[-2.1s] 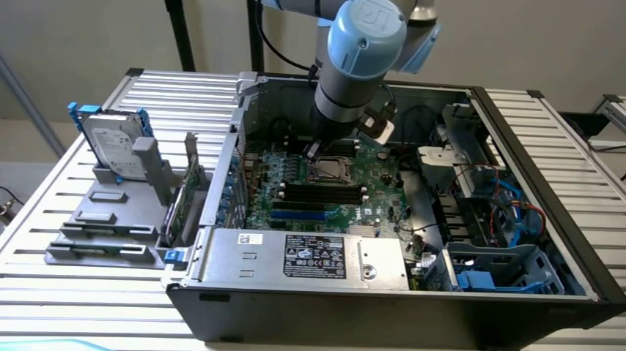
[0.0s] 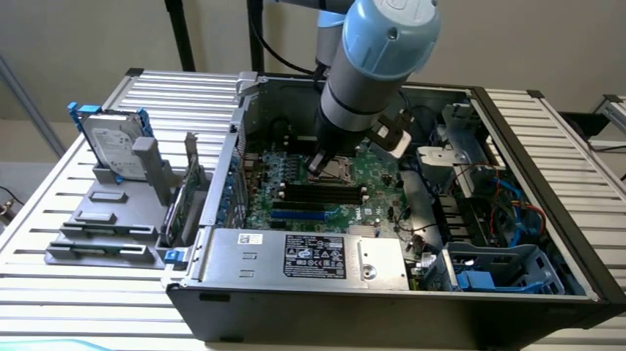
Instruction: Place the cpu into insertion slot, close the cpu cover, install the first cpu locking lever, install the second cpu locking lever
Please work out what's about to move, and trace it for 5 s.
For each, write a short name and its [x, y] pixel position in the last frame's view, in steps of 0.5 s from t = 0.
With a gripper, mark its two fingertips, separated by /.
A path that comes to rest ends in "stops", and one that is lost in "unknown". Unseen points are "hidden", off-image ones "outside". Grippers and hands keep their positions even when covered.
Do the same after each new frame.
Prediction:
gripper: [320, 166]/[321, 165] [319, 171]/[319, 171] [313, 173]/[313, 173] [312, 174]/[312, 174] [308, 175]/[309, 175] [307, 177]/[307, 177] [305, 179]/[305, 179] stops

